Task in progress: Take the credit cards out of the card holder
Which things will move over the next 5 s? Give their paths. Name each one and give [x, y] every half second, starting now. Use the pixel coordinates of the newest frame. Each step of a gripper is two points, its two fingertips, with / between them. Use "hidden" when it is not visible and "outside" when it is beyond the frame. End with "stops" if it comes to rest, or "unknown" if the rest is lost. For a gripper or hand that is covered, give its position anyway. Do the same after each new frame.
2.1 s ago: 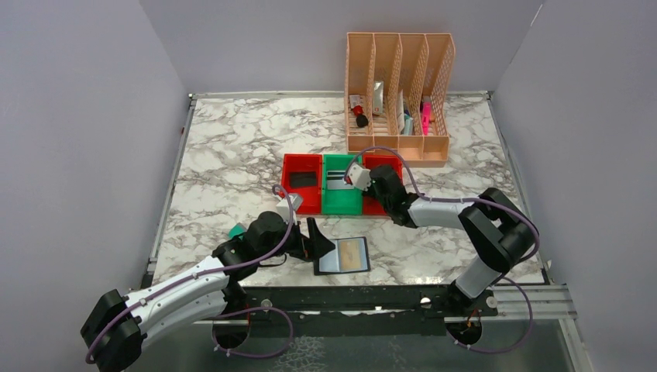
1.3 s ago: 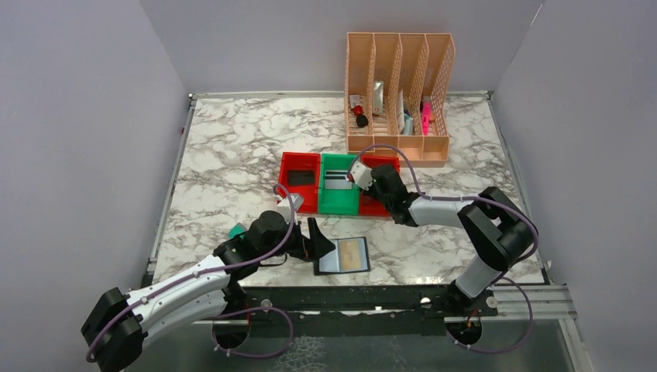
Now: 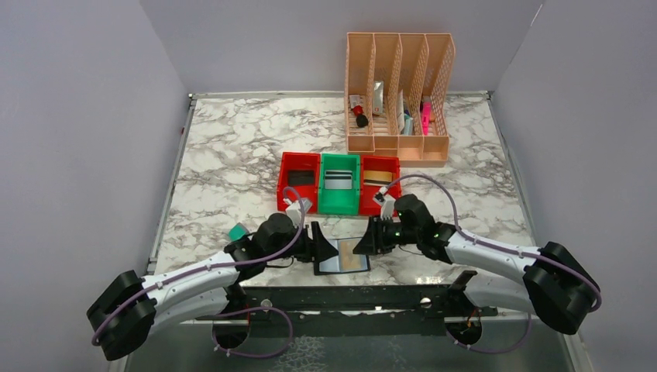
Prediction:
robot's left gripper: [326, 250]/[338, 252] [324, 258]/[337, 260] [326, 259]/[338, 261] [327, 259]/[337, 261] [326, 259]/[336, 261] [323, 260]/[334, 262] [323, 261]/[331, 262] stops

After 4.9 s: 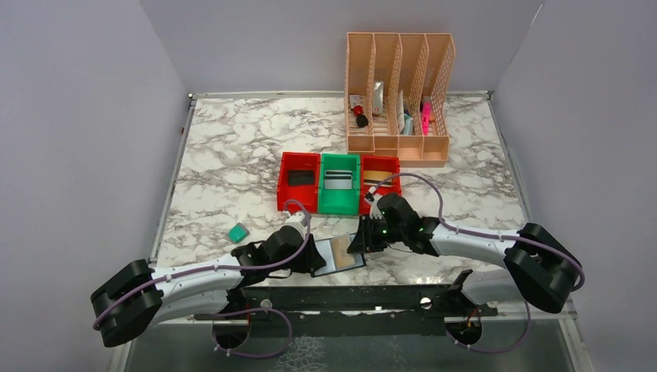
gold card with black stripe: [343, 253] [343, 253] [343, 253] [333, 255] stops
robot's left gripper: [320, 262]/[326, 263] [318, 263]/[323, 264] [305, 255]/[311, 255] [300, 251]/[310, 251] [310, 255]/[320, 256] [312, 261]/[318, 262] [315, 263]/[317, 263] [313, 260]/[322, 261] [318, 260]/[321, 260] stops
robot's right gripper: [348, 251]/[351, 250] [337, 256]/[341, 255] [327, 260]/[332, 259] [323, 262]/[329, 259] [334, 251]/[341, 250] [332, 257]/[338, 257] [327, 258]/[333, 258] [330, 257]/[336, 257] stops

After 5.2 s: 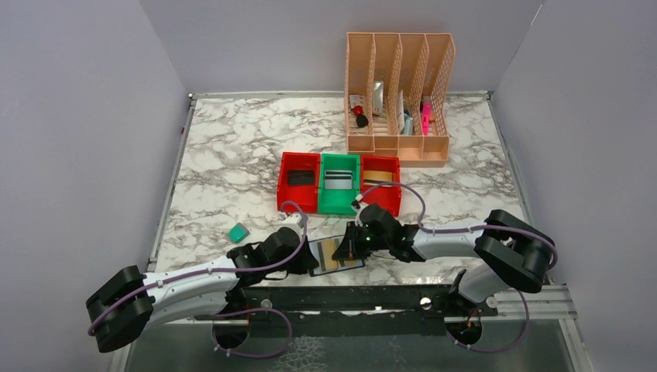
gold card with black stripe: [328, 255] [328, 256] [327, 258] [328, 258] [332, 256] [333, 256] [334, 255] [342, 251] [352, 240] [374, 209] [403, 173]
robot's left gripper: [317, 263]/[318, 263] [316, 262]/[319, 262] [320, 258]/[323, 258] [317, 260]/[318, 260] [317, 260]/[318, 260] [317, 260]/[319, 260] [318, 260]/[319, 260] [314, 261]/[317, 261] [313, 248]/[326, 250] [293, 214]/[318, 217] [265, 207]/[294, 209]
robot's right gripper: [334, 257]/[334, 257] [334, 259]/[334, 259] [333, 261]/[333, 261] [333, 260]/[333, 260] [338, 258]/[339, 258] [332, 257]/[335, 257] [336, 255]/[336, 255] [343, 252]/[343, 252] [352, 241]/[352, 241] [376, 211]/[376, 211] [402, 181]/[402, 181]

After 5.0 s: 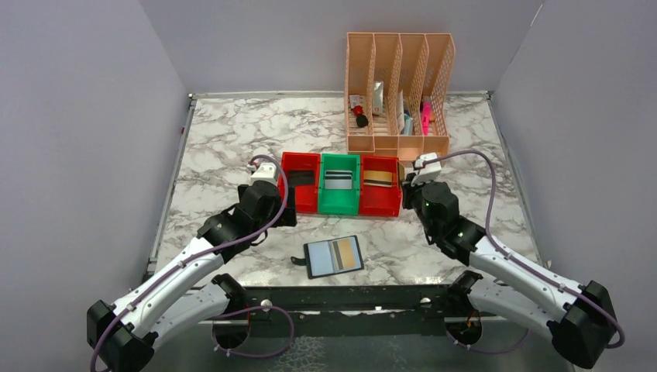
gold card with black stripe: [403, 173] [379, 178] hidden hidden hidden hidden hidden [377, 180] stops
robot's left gripper: [264, 207]/[294, 209] [263, 209]/[294, 211] [263, 209]/[294, 211] [263, 209]/[294, 211] [263, 209]/[294, 211] [263, 209]/[294, 212] [264, 210]/[294, 212] [277, 212]/[303, 215] [320, 240]/[334, 243] [333, 249]/[344, 251] [327, 256]/[337, 257]
robot's right gripper: [402, 180]/[402, 180] [390, 172]/[390, 172] [381, 175]/[381, 175] [381, 176]/[381, 176] [378, 180]/[379, 175] [378, 183]/[382, 172] [366, 177]/[386, 159] [358, 229]/[370, 225] [350, 252]/[354, 251] stops

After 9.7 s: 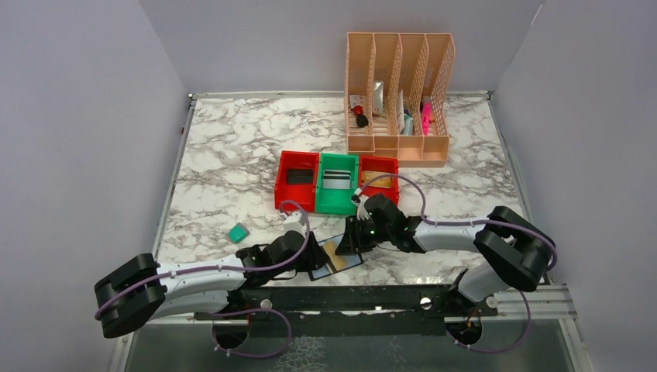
gold card with black stripe: [333, 258] [333, 257] [333, 256] [325, 253] [319, 251] [326, 245] [337, 244] [344, 248] [347, 250] stops
robot's left gripper: [322, 258]/[329, 258] [325, 259]/[329, 258] [328, 259]/[329, 258] [321, 255]/[321, 255] [314, 255]/[314, 255] [320, 249]/[320, 249] [334, 244]/[334, 244] [342, 248]/[342, 248] stops
robot's right gripper: [337, 252]/[343, 251] [337, 252]/[343, 251] [337, 252]/[343, 251] [337, 251]/[343, 250] [341, 252]/[349, 251] [347, 250]/[357, 247] [355, 238]/[365, 237] [350, 245]/[357, 244] [349, 249]/[352, 248] stops

